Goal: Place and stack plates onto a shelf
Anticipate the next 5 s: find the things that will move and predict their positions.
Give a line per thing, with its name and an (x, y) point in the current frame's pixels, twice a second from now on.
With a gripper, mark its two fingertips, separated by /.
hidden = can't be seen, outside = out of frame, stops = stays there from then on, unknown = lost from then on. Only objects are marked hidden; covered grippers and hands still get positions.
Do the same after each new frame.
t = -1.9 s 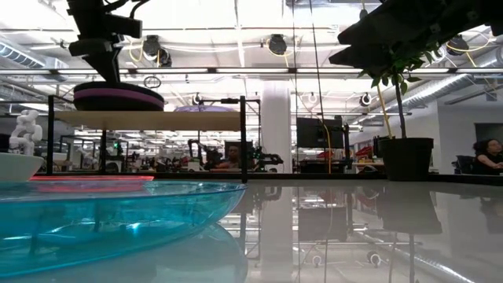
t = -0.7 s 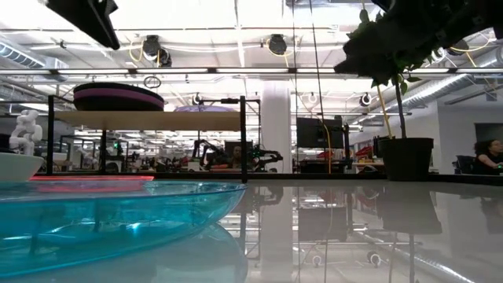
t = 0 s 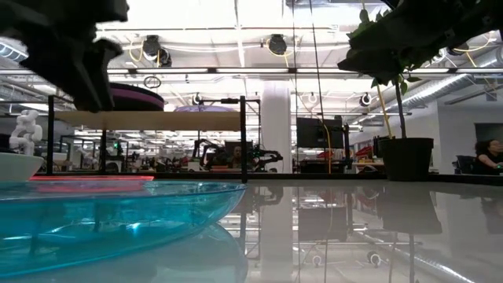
pink translucent plate: (91, 184) (91, 184) (91, 184) (91, 184) (86, 184) (78, 184) (86, 172) (116, 146) (150, 125) (184, 104) (205, 96)
robot's left gripper: (112, 109)/(99, 111) (76, 142)/(59, 146) (37, 160)/(12, 165) (38, 170)/(13, 178) (30, 181)/(11, 187) (25, 184)/(24, 185) (36, 169)/(35, 170) (78, 124)/(77, 124) (155, 72)/(155, 72) (182, 83)/(182, 83) (190, 91)/(190, 91)

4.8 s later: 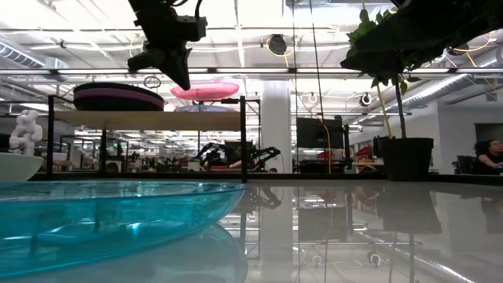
pink translucent plate: (204, 91) (206, 103) (207, 110) stops
blue translucent plate: (101, 222) (101, 222) (101, 222) (101, 222) (101, 222) (101, 222) (101, 222) (101, 222) (94, 222) (90, 220) (88, 219)
robot's left gripper: (186, 88)/(186, 88) (189, 96)/(189, 96) (196, 91)/(193, 94) (190, 61)/(188, 63) (162, 31)/(157, 26) (110, 25)/(92, 10) (79, 8)/outside (93, 14)/outside (109, 26)/(93, 13) (108, 30)/(91, 18) (107, 31)/(91, 17)
robot's right gripper: (350, 42)/(337, 62) (351, 42)/(337, 62) (351, 41)/(337, 62) (362, 36)/(344, 59) (339, 53)/(324, 77) (346, 21)/(291, 52) (326, 112)/(261, 104) (285, 153)/(235, 125) (228, 226)/(188, 179) (223, 231)/(205, 211) (232, 250)/(211, 230)

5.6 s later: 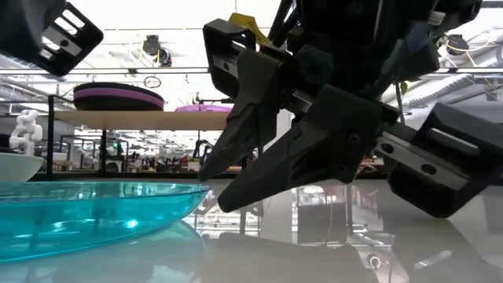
blue translucent plate: (86, 216) (86, 215) (85, 214) (86, 214) (92, 211) (101, 208) (101, 208) (112, 208) (112, 208) (122, 206) (127, 207)
robot's left gripper: (33, 53)/outside outside (50, 173)/(34, 173) (89, 180)/(77, 181) (136, 194)/(129, 196) (180, 138)/(175, 137) (95, 182)/(86, 181) (147, 177)/(141, 177) (110, 154)/(102, 152) (131, 194)/(124, 194) (152, 164)/(147, 162)
robot's right gripper: (217, 205)/(198, 188) (222, 196)/(208, 183) (248, 160)/(233, 150) (272, 97)/(256, 92) (306, 124)/(285, 118) (302, 133)/(284, 127) (298, 130)/(281, 124) (300, 133)/(282, 126) (297, 175)/(265, 154) (275, 192)/(246, 164) (275, 216)/(243, 188)

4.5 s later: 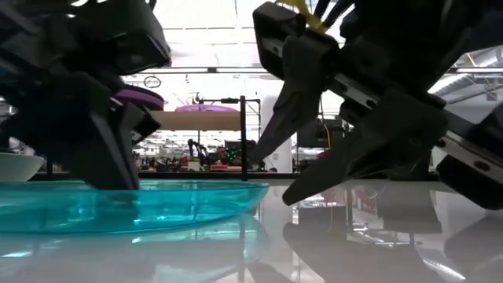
blue translucent plate: (122, 206) (127, 207) (124, 194) (137, 188) (171, 167) (216, 98) (240, 65) (234, 55) (222, 59) (212, 70) (201, 80)
robot's left gripper: (131, 194)/(124, 194) (152, 164)/(147, 162) (144, 72)/(138, 67) (129, 93)/(123, 88) (110, 75)/(102, 70) (126, 53)/(121, 51) (139, 42)/(136, 42) (111, 97)/(107, 96) (113, 104)/(109, 103) (123, 100)/(120, 99) (125, 99)/(122, 98)
robot's right gripper: (275, 192)/(246, 164) (275, 216)/(243, 188) (267, 213)/(248, 198) (254, 201)/(254, 201) (252, 162)/(252, 162) (263, 94)/(263, 94) (274, 65)/(274, 65) (256, 55)/(256, 55) (239, 50)/(239, 50) (227, 54)/(227, 54) (207, 80)/(207, 80)

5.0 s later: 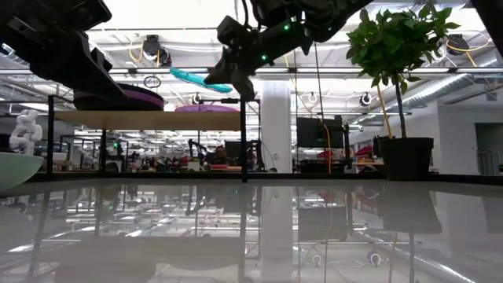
blue translucent plate: (201, 80) (203, 87) (205, 93) (206, 101) (207, 108) stops
pale green plate: (14, 169) (14, 169) (14, 169) (14, 169) (14, 169) (14, 169) (14, 169) (16, 170) (35, 161) (81, 61) (109, 38)
robot's left gripper: (125, 99)/(122, 98) (124, 100)/(122, 99) (123, 102)/(120, 101) (121, 105)/(118, 104) (76, 111)/(71, 109) (30, 148)/outside (7, 170)/outside outside (21, 162)/(20, 161) (118, 80)/(118, 80) (150, 36)/(150, 35)
robot's right gripper: (207, 80)/(207, 80) (207, 86)/(207, 86) (209, 89)/(209, 88) (208, 89)/(210, 84) (213, 59)/(213, 57) (247, 57)/(245, 57) (277, 66)/(273, 65) (271, 57)/(267, 56) (272, 56)/(267, 55) (275, 57)/(271, 57) (295, 5)/(290, 7)

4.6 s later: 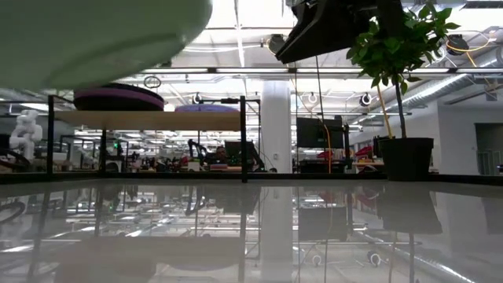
pale green plate: (90, 38) (113, 38) (136, 38) (160, 39) (145, 52) (139, 64) (141, 73) (129, 80) (113, 88) stops
robot's left gripper: (126, 65)/(125, 65) (157, 34)/(157, 33) (162, 21)/(163, 21) (136, 28)/(137, 28) (113, 45)/(113, 45) (111, 47)/(112, 47) (105, 61)/(106, 61) (96, 60)/(98, 60) (86, 58)/(92, 60) (101, 59)/(106, 60) (145, 40)/(147, 38)
robot's right gripper: (278, 58)/(273, 57) outside (307, 0)/(301, 3) (309, 5)/(303, 7) (309, 5)/(303, 7) (309, 5)/(303, 7) (309, 5)/(303, 7) (311, 7)/(304, 10) (311, 7)/(305, 10) (311, 8)/(305, 10) (299, 3)/(296, 5)

